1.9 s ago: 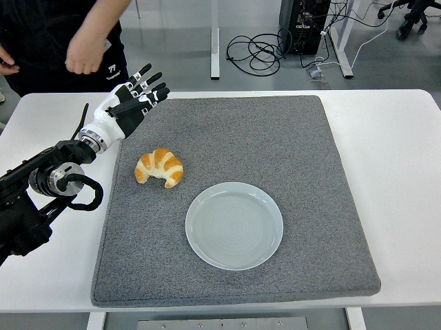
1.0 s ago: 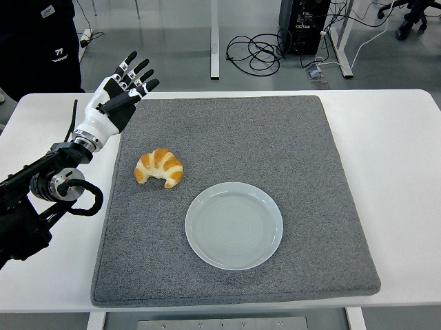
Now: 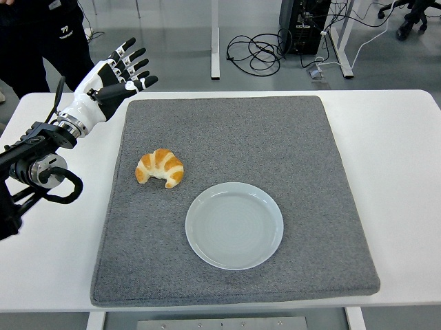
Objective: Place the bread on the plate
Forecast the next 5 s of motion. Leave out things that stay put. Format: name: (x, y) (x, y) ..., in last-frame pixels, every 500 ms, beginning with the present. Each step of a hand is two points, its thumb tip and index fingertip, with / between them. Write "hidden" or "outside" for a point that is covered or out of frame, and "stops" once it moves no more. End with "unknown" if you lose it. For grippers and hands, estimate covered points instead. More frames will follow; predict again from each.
golden croissant: (159, 168) (159, 168) (159, 168) (159, 168) (159, 168) (159, 168) (159, 168) (160, 167) (162, 161) (163, 148) (174, 126)
white and black robot hand: (158, 78)/(135, 39) (165, 82)/(157, 23) (158, 119)/(177, 56) (139, 151)/(169, 95) (149, 177)/(174, 122) (158, 184)/(182, 132) (166, 182)/(185, 129) (169, 180)/(190, 138) (172, 174)/(187, 149) (173, 159)/(187, 140) (184, 138)/(199, 119)

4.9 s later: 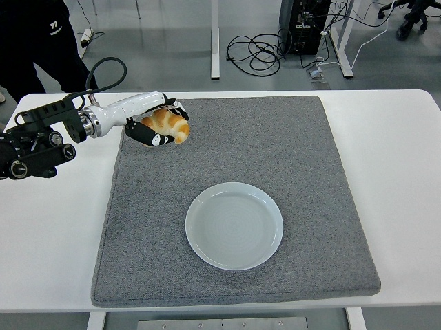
golden croissant: (165, 127) (209, 122) (240, 144) (237, 182) (228, 209) (231, 218) (237, 217) stops
white and black robot hand: (174, 139)/(189, 120) (217, 136)/(238, 117) (249, 160)/(274, 141) (244, 197)/(270, 181) (234, 222)/(259, 208) (236, 230)/(260, 215) (244, 229)/(266, 213) (243, 228)/(267, 208) (240, 229)/(268, 199) (235, 218)/(265, 179) (234, 171)/(248, 120)

